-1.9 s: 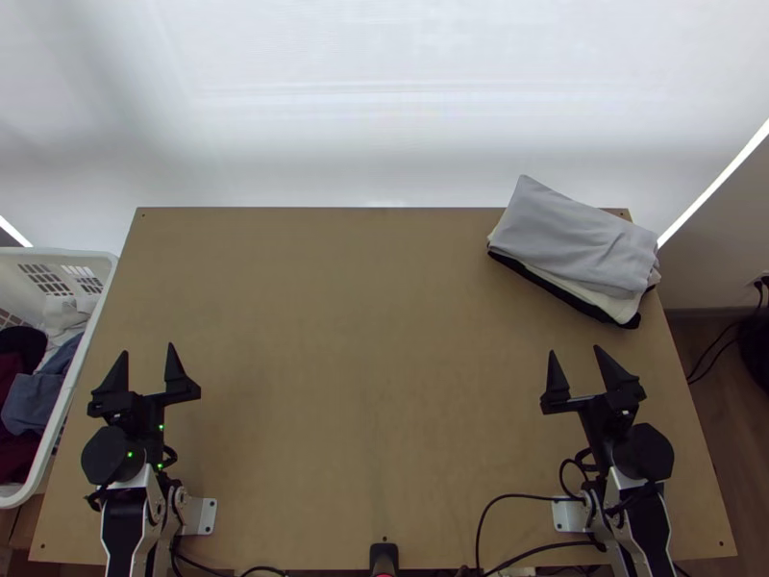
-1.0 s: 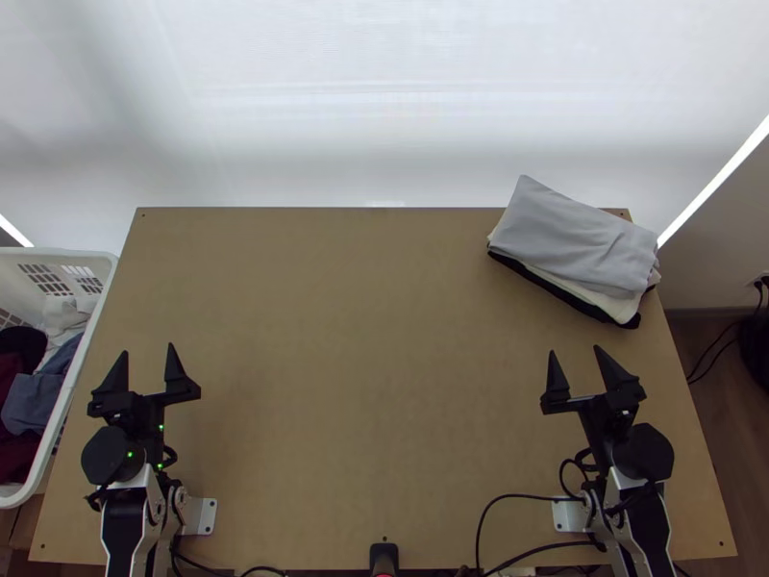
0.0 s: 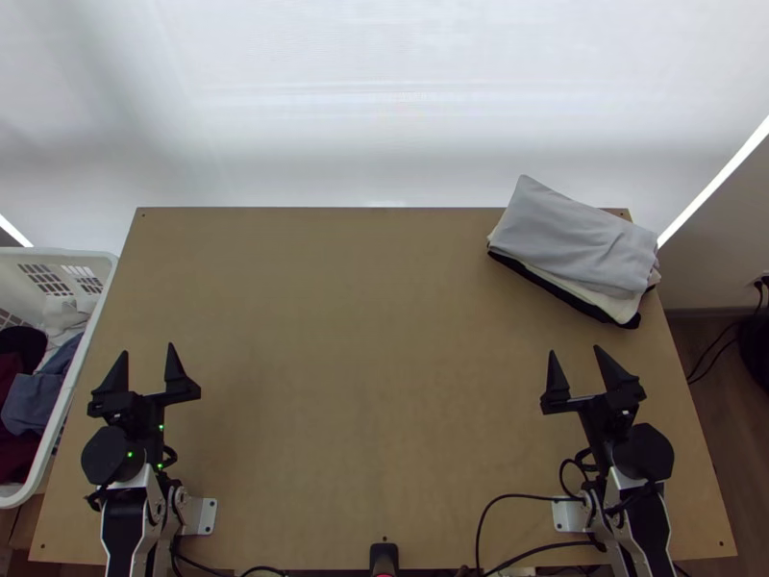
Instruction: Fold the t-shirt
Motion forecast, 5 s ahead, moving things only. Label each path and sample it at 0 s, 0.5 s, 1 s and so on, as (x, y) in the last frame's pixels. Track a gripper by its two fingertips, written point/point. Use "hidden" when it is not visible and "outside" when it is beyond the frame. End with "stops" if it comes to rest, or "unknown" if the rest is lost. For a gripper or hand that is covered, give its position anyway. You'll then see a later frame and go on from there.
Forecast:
blue t-shirt: (38, 391) (38, 391) (38, 391) (38, 391) (38, 391) (36, 380) (31, 352) (25, 324) (64, 268) (222, 264) (343, 360)
robot's left gripper: (151, 345)/(151, 345) (139, 346)/(139, 346) (96, 338)/(96, 338) (11, 339)/(11, 339) (13, 381)/(13, 381) (17, 379)/(17, 379) (21, 374)/(21, 374) outside outside (187, 198)/(187, 198) (295, 286)/(295, 286)

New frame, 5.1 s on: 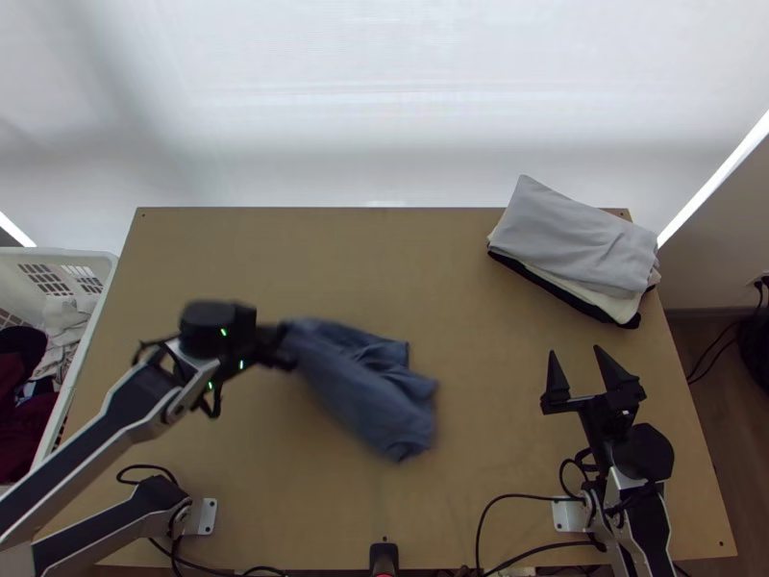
blue t-shirt: (364, 383) (355, 388) (346, 393) stops
robot's left gripper: (286, 327)/(286, 327) (253, 387)/(253, 387) (230, 333)/(230, 333) (191, 311)/(191, 311) (177, 313)/(177, 313) (188, 308)/(188, 308) (214, 289)/(214, 289) (213, 292)/(213, 292) (210, 290)/(210, 290) (209, 285)/(209, 285) (204, 286)/(204, 286)
robot's right gripper: (574, 346)/(574, 346) (574, 346)/(574, 346) (574, 346)/(574, 346) (574, 346)/(574, 346) (540, 355)/(540, 355) (534, 358)/(534, 358) (494, 344)/(494, 344) (441, 380)/(441, 380) (421, 387)/(421, 387) (411, 392)/(411, 392) (410, 396)/(410, 396)

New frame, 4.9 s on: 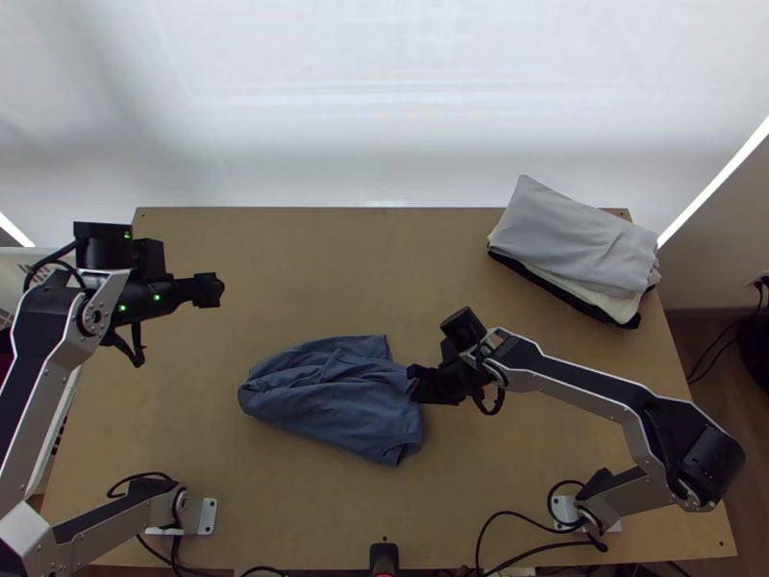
blue t-shirt: (340, 395) (342, 392) (343, 388) (344, 391) (345, 393) (345, 393) (348, 374) (354, 291) (323, 261) (341, 297) (347, 323)
robot's left gripper: (205, 285)/(205, 285) (208, 285)/(208, 285) (277, 276)/(277, 276) (319, 273)/(319, 273) (326, 334)/(326, 334) (321, 349)/(321, 349) (316, 325)/(316, 325) (252, 163)/(252, 163) (185, 194)/(237, 186) (253, 305)/(296, 320) (268, 380)/(268, 380)
robot's right gripper: (411, 397)/(411, 397) (409, 342)/(409, 342) (410, 358)/(410, 358) (417, 396)/(417, 396) (415, 399)/(415, 399) (415, 399)/(415, 399) (420, 376)/(420, 376) (439, 288)/(439, 288) (460, 265)/(460, 265) (471, 266)/(471, 266) (477, 269)/(477, 269)

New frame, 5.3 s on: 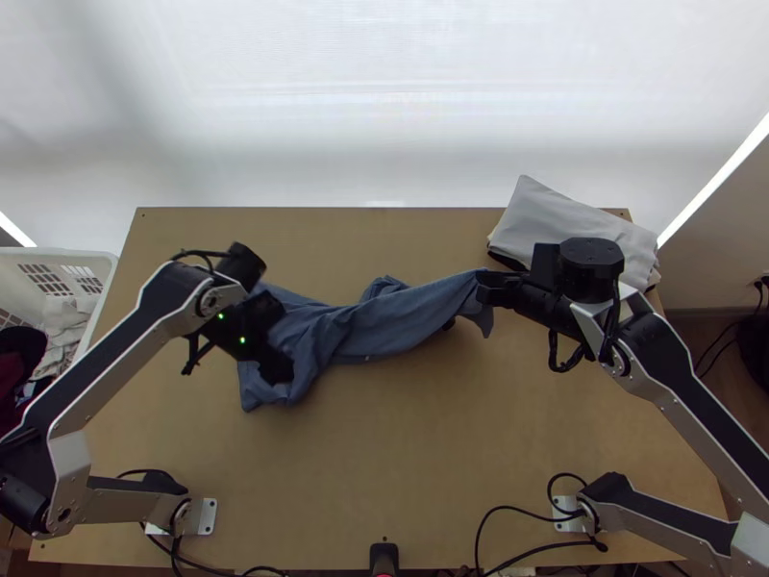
blue t-shirt: (340, 329) (340, 329) (340, 329) (340, 329) (340, 329) (340, 329) (340, 329) (340, 329) (340, 329) (340, 329) (338, 299)
robot's left gripper: (279, 364)/(279, 364) (231, 290)/(231, 290) (222, 276)/(222, 276) (224, 282)/(224, 282) (223, 283)/(223, 283) (232, 291)/(232, 291) (229, 301)/(229, 301) (239, 347)/(239, 347) (240, 362)/(240, 362) (253, 365)/(253, 365) (213, 290)/(213, 290)

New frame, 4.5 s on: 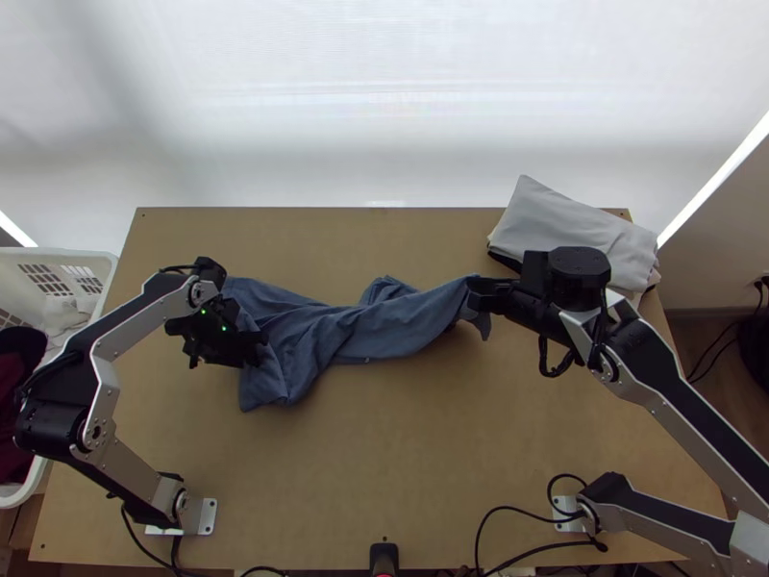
blue t-shirt: (340, 329) (338, 299) (336, 268) (356, 261) (367, 297) (367, 311) (364, 306) stops
robot's left gripper: (253, 365)/(253, 365) (213, 290)/(213, 290) (165, 215)/(165, 215) (148, 206)/(148, 206) (216, 315)/(216, 315) (222, 324)/(222, 324) (231, 276)/(231, 276) (232, 260)/(232, 260) (196, 304)/(196, 304) (210, 306)/(210, 306) (214, 312)/(214, 312)
robot's right gripper: (467, 275)/(467, 275) (469, 268)/(469, 268) (507, 204)/(507, 204) (535, 168)/(535, 168) (524, 200)/(524, 200) (520, 219)/(520, 219) (498, 249)/(498, 249) (492, 260)/(492, 260) stops

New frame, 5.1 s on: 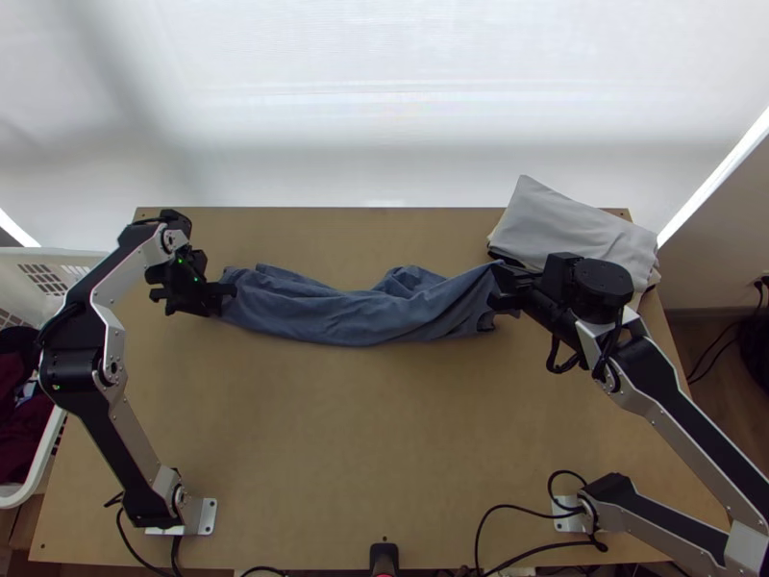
blue t-shirt: (359, 308) (359, 305) (364, 231) (366, 215) (372, 212) (396, 255) (419, 285) (427, 296) (421, 313) (416, 318) (412, 321)
robot's left gripper: (214, 313)/(214, 313) (203, 296)/(203, 296) (144, 173)/(144, 173) (54, 139)/(101, 107) (89, 180)/(133, 153) (167, 273)/(213, 263) (222, 347)/(262, 356) (281, 405)/(281, 405) (280, 328)/(280, 328) (294, 284)/(294, 284) (309, 276)/(309, 276)
robot's right gripper: (493, 260)/(493, 260) (496, 256)/(496, 256) (540, 159)/(540, 159) (617, 70)/(617, 70) (581, 117)/(581, 117) (574, 130)/(574, 130) (576, 133)/(576, 133) (579, 134)/(579, 134) (567, 155)/(567, 155) (556, 161)/(556, 161) (538, 177)/(538, 177)

